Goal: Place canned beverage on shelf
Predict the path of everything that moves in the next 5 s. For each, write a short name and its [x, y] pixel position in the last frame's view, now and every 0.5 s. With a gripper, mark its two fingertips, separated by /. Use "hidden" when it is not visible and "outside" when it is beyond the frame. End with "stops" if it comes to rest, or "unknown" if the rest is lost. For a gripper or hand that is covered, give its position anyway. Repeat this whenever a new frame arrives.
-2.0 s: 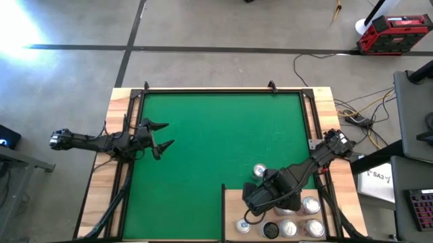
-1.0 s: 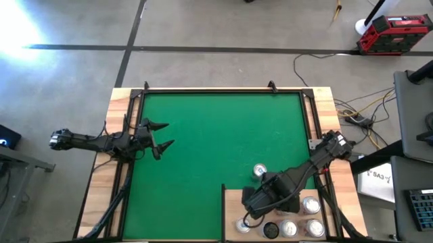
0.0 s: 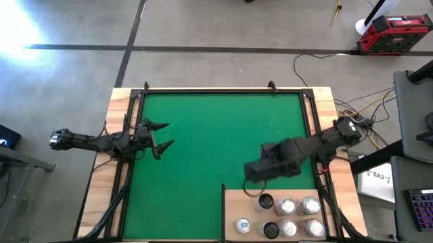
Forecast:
robot's right gripper: [255, 178]/[274, 177] [252, 166]/[270, 164] [251, 168]/[268, 167] [250, 172]/[267, 172] [254, 176]/[265, 176] [255, 177]/[261, 177] [252, 179]/[263, 178] [246, 170]/[262, 173] [250, 166]/[266, 172] [252, 164]/[266, 170] [252, 168]/[262, 171]

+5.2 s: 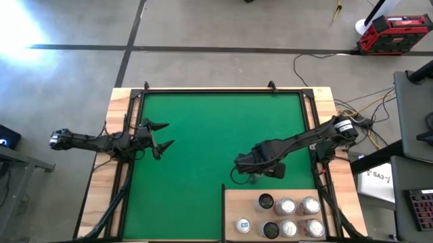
slim silver can with blue tab: [256, 173] [250, 177] [245, 185] [242, 192] hidden hidden hidden hidden hidden hidden [242, 204]
robot's right gripper: [250, 170]/[260, 173] [244, 170]/[255, 171] [241, 180]/[250, 175] [236, 191]/[243, 183] [236, 201]/[244, 193] [234, 203]/[242, 195] [235, 204]/[243, 196] [236, 209]/[246, 200] [234, 210]/[244, 199] [233, 209]/[243, 197] [235, 208]/[246, 195]

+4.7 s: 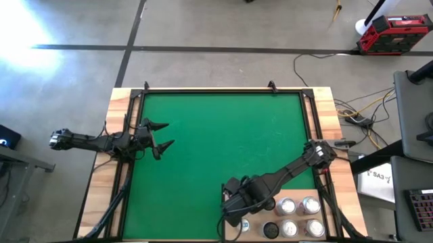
robot's right gripper: [233, 209]/[243, 197] [244, 203]/[253, 189] [269, 186]/[273, 171] [286, 168]/[285, 155] [293, 160]/[289, 148] [290, 158]/[287, 145] [281, 162]/[278, 148] [279, 164]/[276, 149] stops

